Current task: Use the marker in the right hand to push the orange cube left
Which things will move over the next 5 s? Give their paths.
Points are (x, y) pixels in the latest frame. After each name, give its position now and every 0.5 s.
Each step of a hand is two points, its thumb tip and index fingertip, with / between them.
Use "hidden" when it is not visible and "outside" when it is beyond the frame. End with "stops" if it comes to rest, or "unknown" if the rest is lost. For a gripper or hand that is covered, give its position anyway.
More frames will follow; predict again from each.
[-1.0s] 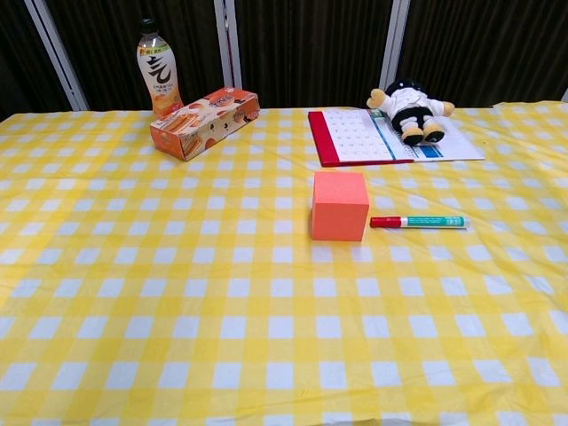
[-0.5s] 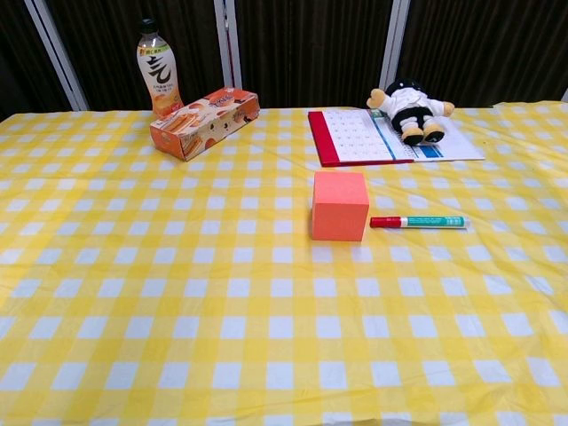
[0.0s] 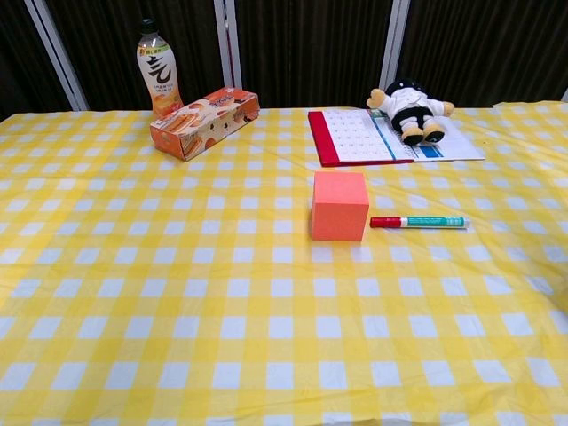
orange cube: (339, 205) (339, 205) (339, 205) (339, 205) (339, 205) (339, 205) (339, 205) (339, 205) (339, 205) (311, 206) (269, 208)
marker with red cap: (420, 222) (420, 222) (420, 222) (420, 222) (420, 222) (420, 222) (418, 220) (441, 192) (435, 200) (385, 204) (352, 205)
five-fingered robot hand: outside (490, 193)/(463, 138) (437, 211)/(422, 172) (425, 225)/(413, 192) (417, 233)/(409, 204) (410, 237)/(407, 218) (406, 227)/(404, 214) (425, 197)/(424, 186) (420, 205)/(419, 194) (371, 209)/(371, 198) (338, 211)/(338, 199)

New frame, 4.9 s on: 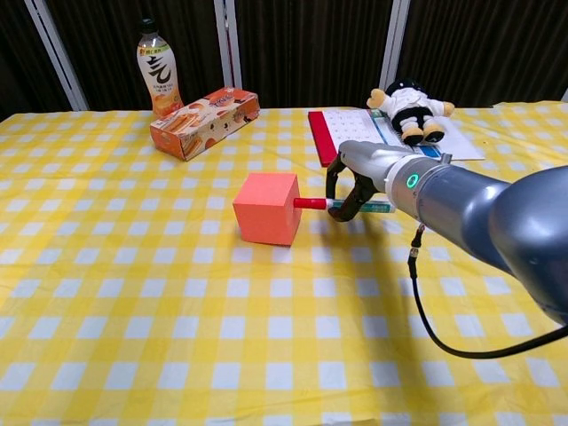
orange cube: (268, 208) (273, 209) (273, 209) (227, 218) (215, 221) (214, 221) (207, 220) (148, 225) stops
marker with red cap: (343, 205) (386, 203) (359, 203) (306, 213) (313, 215) (315, 223) (288, 221) (224, 228) (290, 211) (374, 200) (445, 204)
five-fingered robot hand: (330, 211)/(330, 200) (371, 209)/(371, 198) (345, 209)/(345, 198) (293, 220)/(293, 208) (299, 222)/(299, 210) (300, 228)/(301, 217) (272, 228)/(275, 216) (209, 234)/(213, 222) (274, 217)/(276, 205) (358, 206)/(359, 194) (436, 208)/(431, 191)

